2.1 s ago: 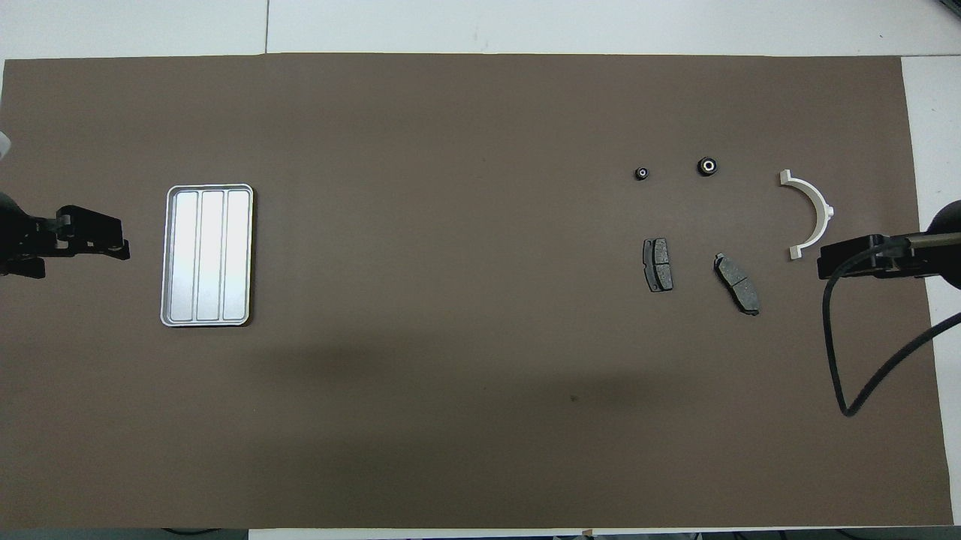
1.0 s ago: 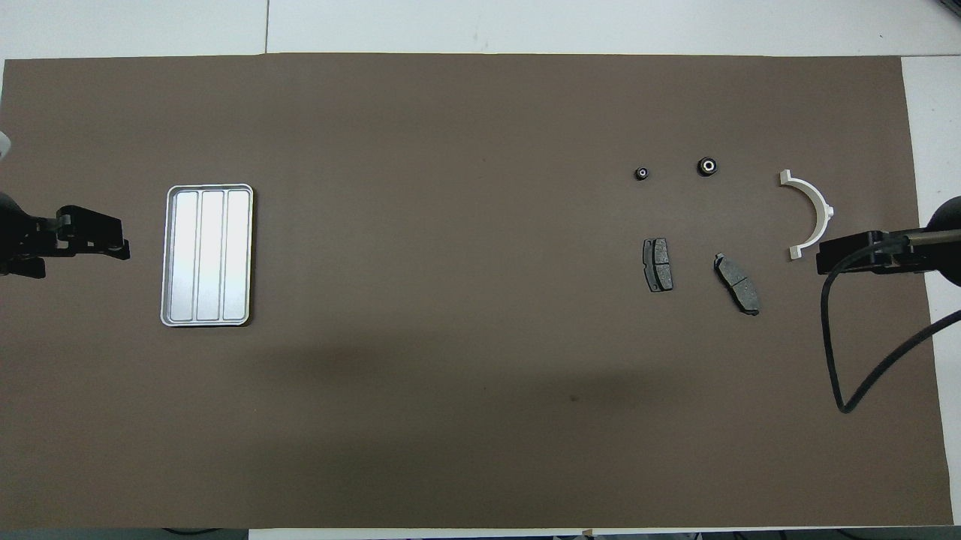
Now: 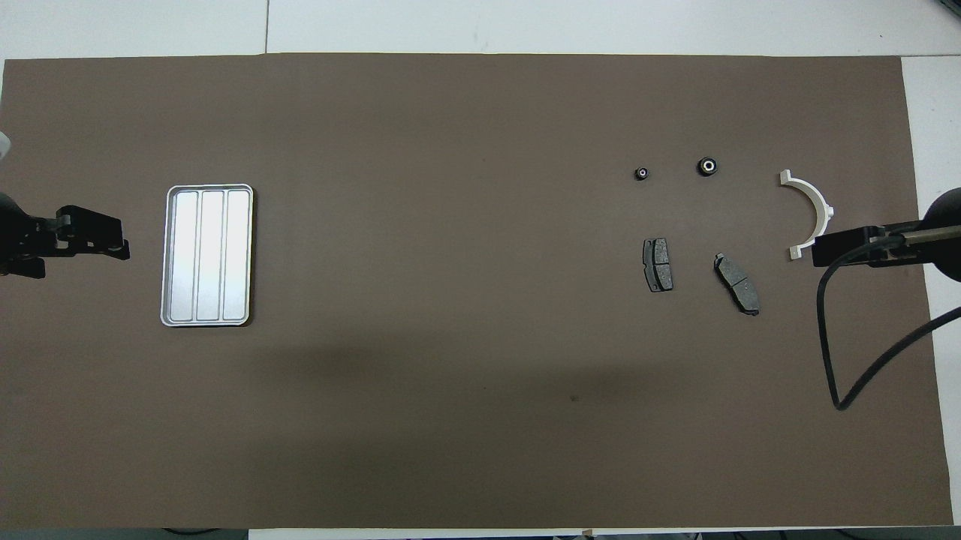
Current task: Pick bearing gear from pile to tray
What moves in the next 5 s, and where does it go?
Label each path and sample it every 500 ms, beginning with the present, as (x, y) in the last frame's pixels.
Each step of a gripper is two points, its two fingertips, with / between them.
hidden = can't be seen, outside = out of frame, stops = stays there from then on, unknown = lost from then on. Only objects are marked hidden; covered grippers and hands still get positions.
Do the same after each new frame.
robot's right gripper: (910, 250)/(820, 255) (870, 233)/(789, 238) (762, 193)/(698, 198) (700, 191)/(645, 189) (675, 185)/(623, 181) (674, 175)/(623, 170) (671, 171)/(625, 164) (670, 175)/(625, 169) (655, 175)/(636, 172) (656, 179)/(643, 177) (617, 185)/(601, 182)

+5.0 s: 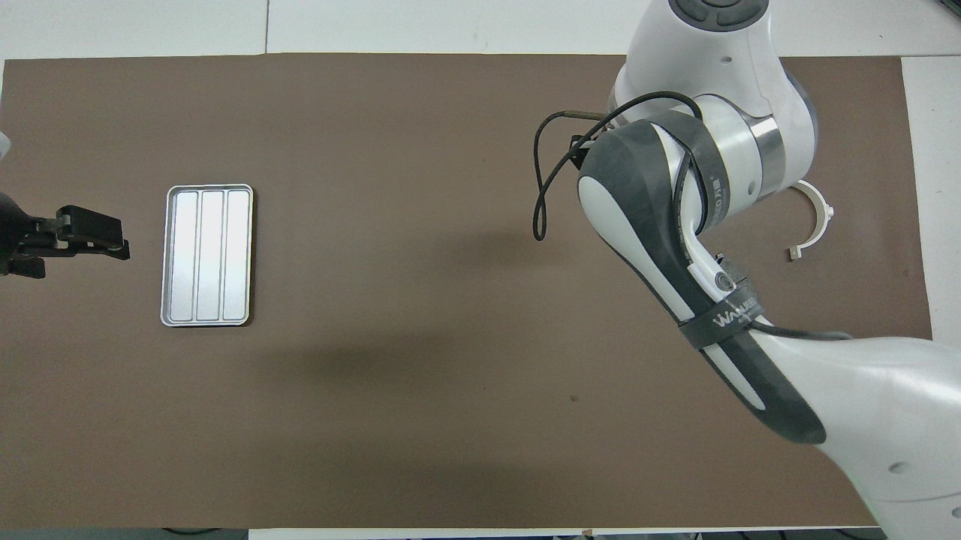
robot's left gripper: (119, 249)/(39, 267) (119, 249)/(39, 267) (119, 249)/(39, 267) (119, 249)/(39, 267) (119, 249)/(39, 267) (119, 249)/(39, 267) (119, 249)/(39, 267) (121, 249)/(41, 267) (206, 246)/(130, 247) (382, 244)/(317, 252) (423, 244)/(369, 253)
robot's right gripper: (614, 186)/(598, 183) (480, 233)/(465, 224) (425, 260)/(413, 251) (410, 263)/(399, 255) (411, 268)/(400, 260) (453, 261)/(413, 230) (623, 155)/(557, 139) (757, 132)/(696, 135) (759, 166)/(704, 169) (746, 165)/(694, 168) (740, 166)/(689, 170)

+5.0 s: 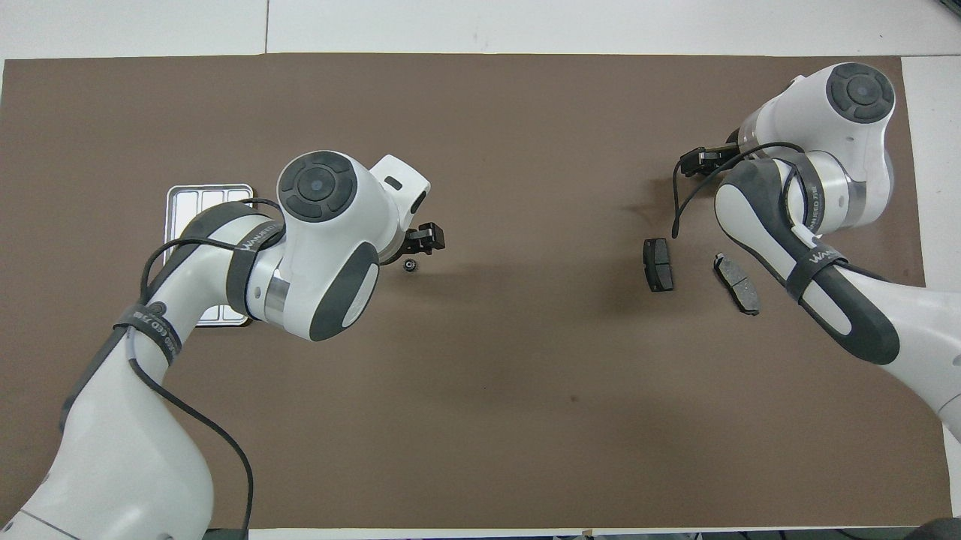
small black bearing gear: (410, 266) (410, 266) (410, 266) (410, 266) (408, 265) (364, 257) (242, 247) (198, 268) (200, 284) (204, 290) (207, 293)
robot's left gripper: (425, 245)/(370, 254) (434, 250)/(383, 261) (428, 246)/(387, 255) (429, 253)/(388, 261) (423, 256)/(392, 262) (383, 249)/(370, 252) (230, 242)/(216, 242) (203, 262)/(189, 261) (205, 279)/(192, 279) (208, 283)/(195, 282) (212, 286)/(197, 286)
robot's right gripper: (740, 166)/(689, 170) (735, 167)/(685, 170) (734, 172)/(685, 174) (730, 171)/(692, 173) (721, 170)/(700, 171) (721, 173)/(703, 174) (731, 171)/(710, 173) (587, 217)/(563, 209) (465, 260)/(446, 248) (428, 272)/(411, 260) (429, 274)/(413, 263)

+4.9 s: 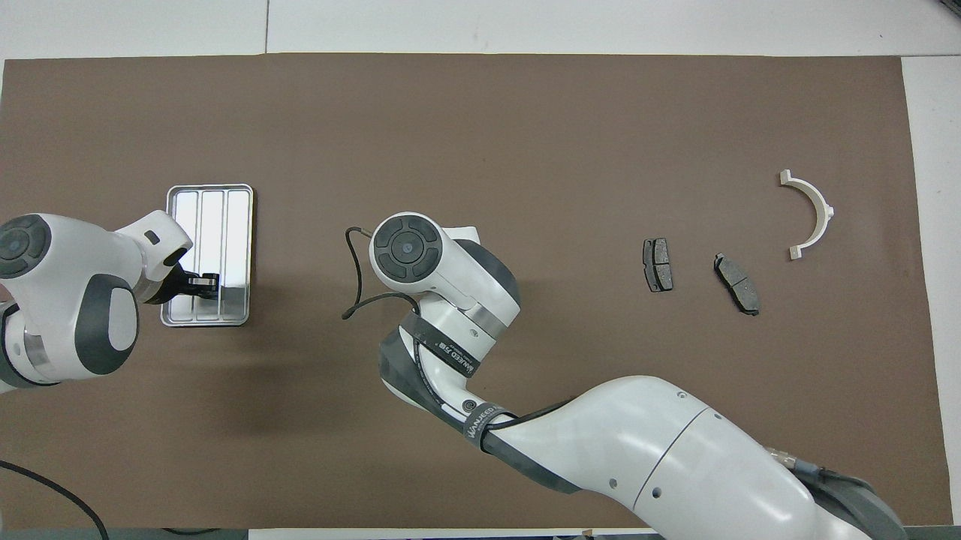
robot's left gripper: (211, 286)/(198, 286) (226, 275)/(185, 275) (318, 239)/(264, 247) (407, 238)/(356, 250) (438, 249)/(392, 261) (440, 257)/(399, 268) (446, 259)/(406, 271) (444, 257)/(409, 268) (438, 254)/(405, 265) (427, 252)/(409, 258) (327, 232)/(307, 236)
robot's right gripper: (429, 274)/(413, 263) (443, 283)/(412, 259) (484, 252)/(439, 217) (620, 182)/(556, 161) (715, 154)/(648, 146) (814, 135)/(741, 144) (864, 165)/(785, 175) (886, 197)/(805, 206) (915, 240)/(829, 248) (919, 247)/(834, 254) (907, 244)/(824, 251)

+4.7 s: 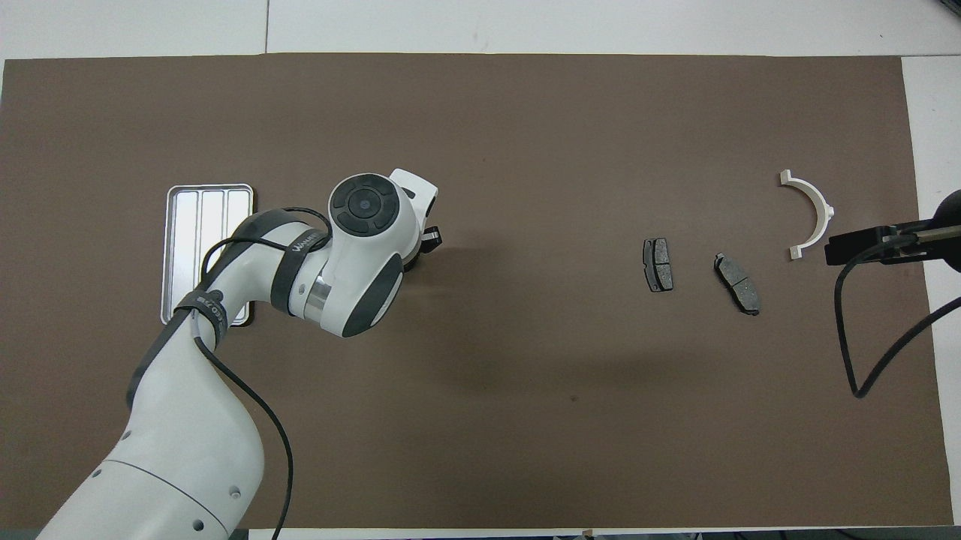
robot's left gripper: (409, 250)/(391, 256) (273, 224)/(254, 226) (206, 216)/(186, 217) (220, 225)/(201, 226) (220, 225)/(201, 226) (214, 225)/(195, 226) (215, 225)/(196, 226) (222, 224)/(187, 226) (176, 224)/(114, 228) (103, 262)/(25, 268) (104, 248)/(27, 254)
robot's right gripper: (918, 247)/(833, 254) (905, 243)/(822, 249) (905, 238)/(822, 243) (906, 234)/(822, 238) (906, 233)/(822, 238) (910, 233)/(826, 237) (902, 232)/(818, 238) stops

